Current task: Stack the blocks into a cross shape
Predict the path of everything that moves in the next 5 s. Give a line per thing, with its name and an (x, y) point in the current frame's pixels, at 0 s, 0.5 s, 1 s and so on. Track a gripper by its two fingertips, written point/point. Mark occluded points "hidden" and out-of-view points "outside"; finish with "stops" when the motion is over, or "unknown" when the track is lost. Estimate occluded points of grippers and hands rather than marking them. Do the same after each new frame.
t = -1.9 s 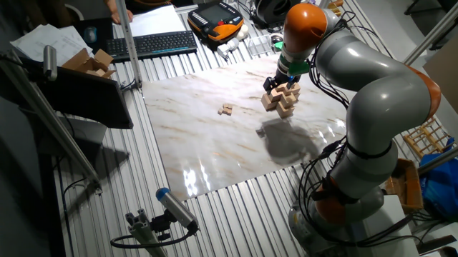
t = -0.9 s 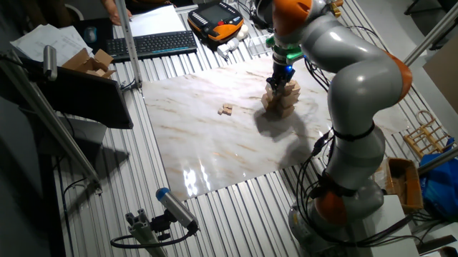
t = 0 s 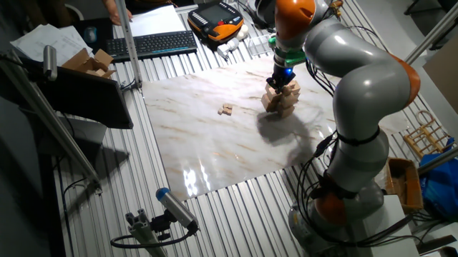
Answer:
gripper: (276, 93)/(276, 93) (275, 93)/(275, 93) (259, 91)/(261, 91) (247, 95)/(248, 95) (235, 102)/(235, 102) (233, 103)/(233, 103) (232, 103)/(234, 103) (228, 104)/(235, 104) (219, 105)/(229, 107) (216, 108)/(225, 112) (215, 108)/(223, 113)

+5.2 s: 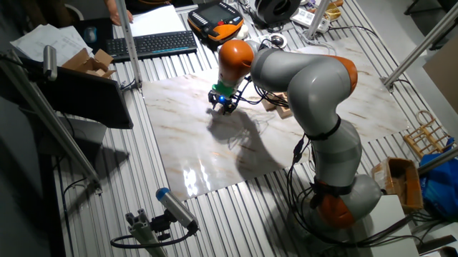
small wooden block: (220, 111) (220, 111) (219, 111) (220, 110) (223, 107) (229, 103) (242, 96) (248, 92) (248, 91) (248, 91) (255, 86)
gripper: (215, 108)/(223, 113) (215, 108)/(223, 113) (216, 109)/(221, 112) (217, 110)/(221, 112) (218, 108)/(222, 110) (228, 103)/(232, 104) (240, 95)/(244, 95) (247, 91)/(251, 90) (245, 92)/(249, 91) (245, 92)/(249, 91) (253, 83)/(256, 82)

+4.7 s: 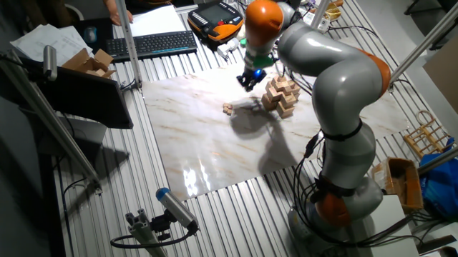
small wooden block: (248, 90) (260, 83) (271, 76) (282, 73) (287, 73) (288, 76) (288, 82) (288, 86) stops
gripper: (248, 88)/(252, 86) (260, 79)/(264, 78) (271, 75)/(275, 73) (281, 73)/(285, 71) (285, 73)/(289, 72) (287, 77)/(290, 76) (286, 83)/(290, 82) (285, 86)/(289, 85) stops

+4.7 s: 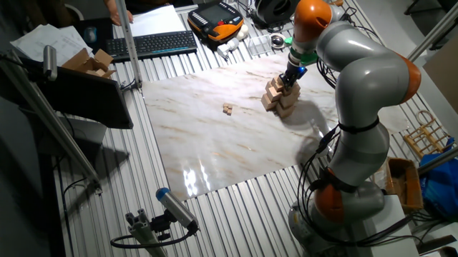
gripper: (285, 88)/(288, 86) (285, 88)/(288, 86) (285, 88)/(288, 86) (284, 88)/(289, 86) (282, 86)/(288, 84) (275, 83)/(285, 80) (268, 82)/(278, 81) (268, 79)/(278, 78) (269, 79)/(277, 78) (269, 79)/(276, 78) (261, 76)/(271, 75)

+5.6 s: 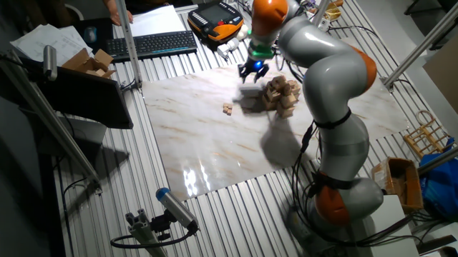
small wooden block: (226, 106) (226, 106) (226, 106) (226, 106) (226, 106) (226, 106) (226, 106) (226, 106) (226, 106) (229, 101) (233, 94)
gripper: (244, 81)/(254, 81) (232, 89)/(242, 90) (223, 92)/(233, 93) (222, 95)/(232, 95) (221, 98)/(231, 98) (220, 101)/(230, 101) (220, 102)/(230, 102) (220, 104)/(230, 104) (221, 105)/(229, 105) (223, 102)/(227, 102) (230, 94)/(234, 94)

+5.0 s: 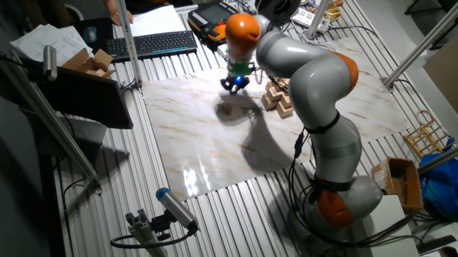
small wooden block: (233, 94) (244, 86) (258, 78) (269, 77) (273, 77) (275, 78) (277, 78) (276, 77) (276, 76) (278, 77) (283, 79)
gripper: (230, 94)/(234, 94) (242, 85)/(246, 84) (255, 77)/(259, 76) (266, 76)/(270, 75) (272, 75)/(276, 74) (275, 77)/(279, 76) (274, 77)/(278, 76) (272, 77)/(275, 76) (273, 76)/(276, 75) (275, 77)/(278, 76) (281, 77)/(284, 76)

